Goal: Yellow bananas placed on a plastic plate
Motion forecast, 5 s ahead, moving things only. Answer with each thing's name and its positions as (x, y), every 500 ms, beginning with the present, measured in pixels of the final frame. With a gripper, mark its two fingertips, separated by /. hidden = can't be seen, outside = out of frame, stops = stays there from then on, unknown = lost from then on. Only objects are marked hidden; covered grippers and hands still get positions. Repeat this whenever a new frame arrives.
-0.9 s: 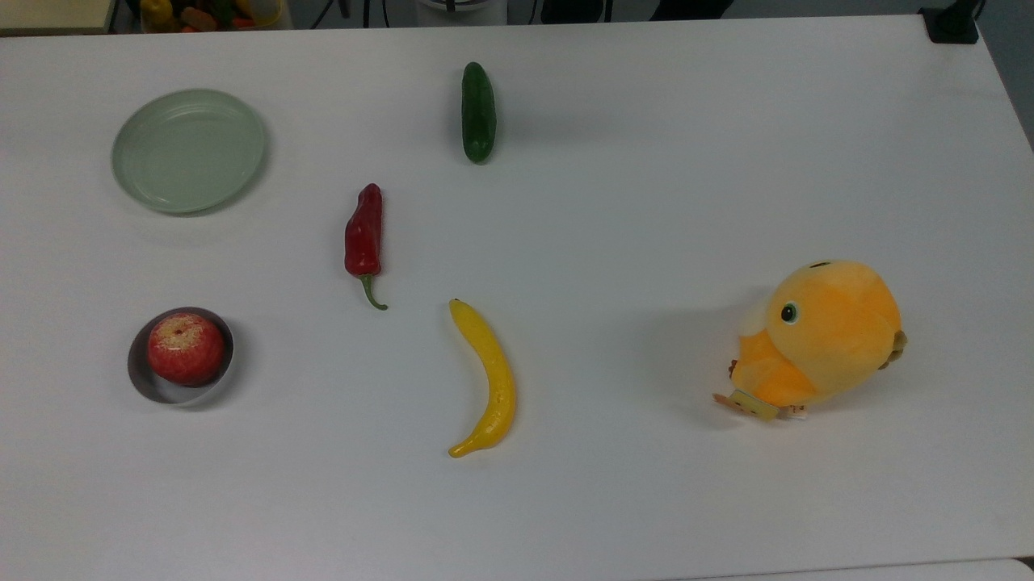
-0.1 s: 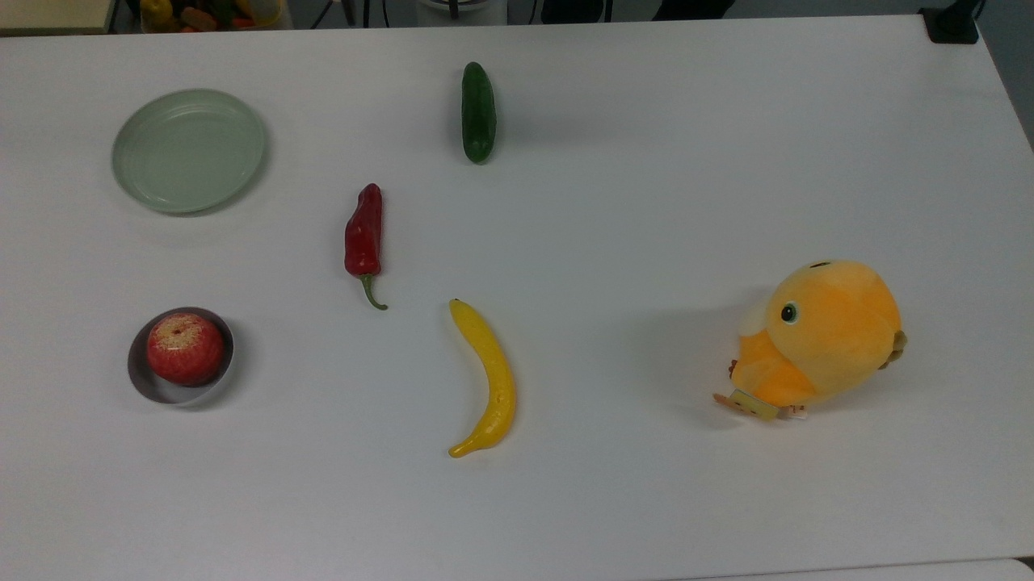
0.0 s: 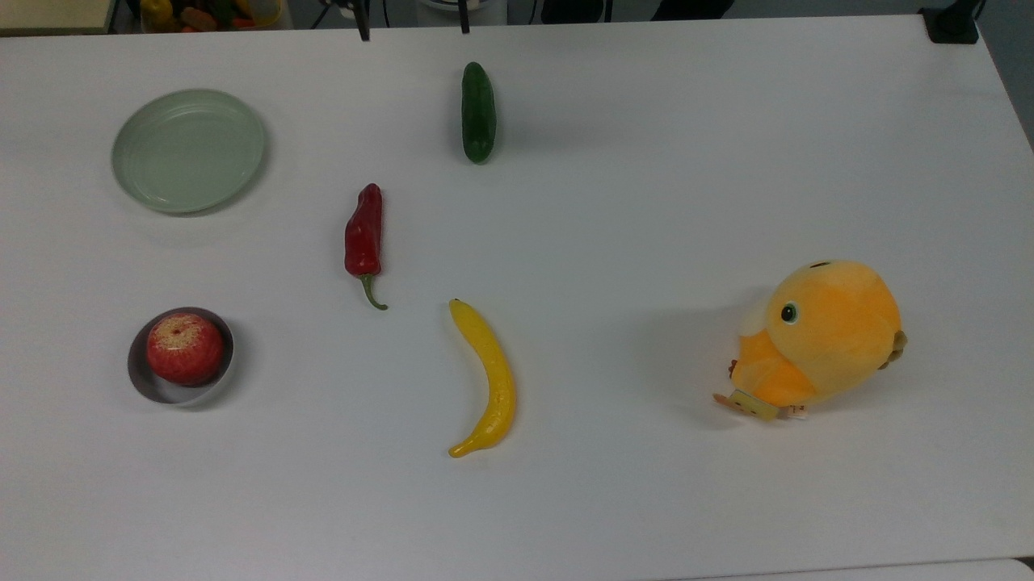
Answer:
yellow banana: (494, 381) (494, 381) (494, 381) (494, 381) (494, 381) (490, 380) (466, 377) (427, 341) (363, 243) (261, 158) (197, 131)
gripper: (371, 36)/(461, 30) (407, 159)/(492, 151) (414, 272)/(495, 265) (435, 321)/(510, 313) (441, 339)/(513, 331) (457, 349)/(506, 342) (477, 350)/(500, 347) (430, 305)/(457, 303) (373, 197)/(401, 197) (265, 106)/(292, 105) (201, 83)/(225, 81)

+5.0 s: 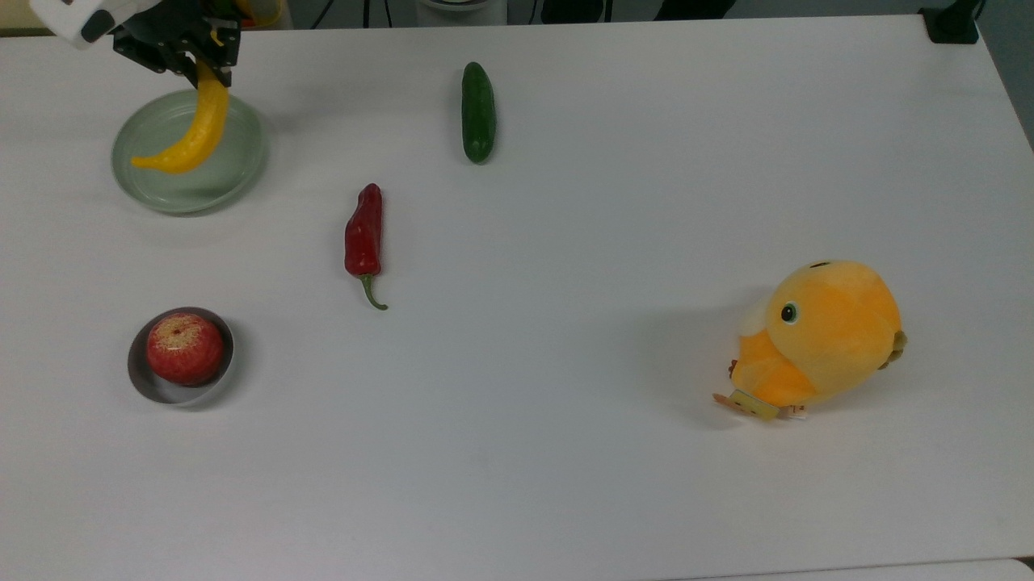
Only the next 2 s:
yellow banana: (197, 131) (192, 161) (201, 169) stops
gripper: (201, 83)/(225, 81) (194, 120)/(217, 119) (194, 134)/(229, 132) (170, 123)/(242, 119) outside/(268, 17)

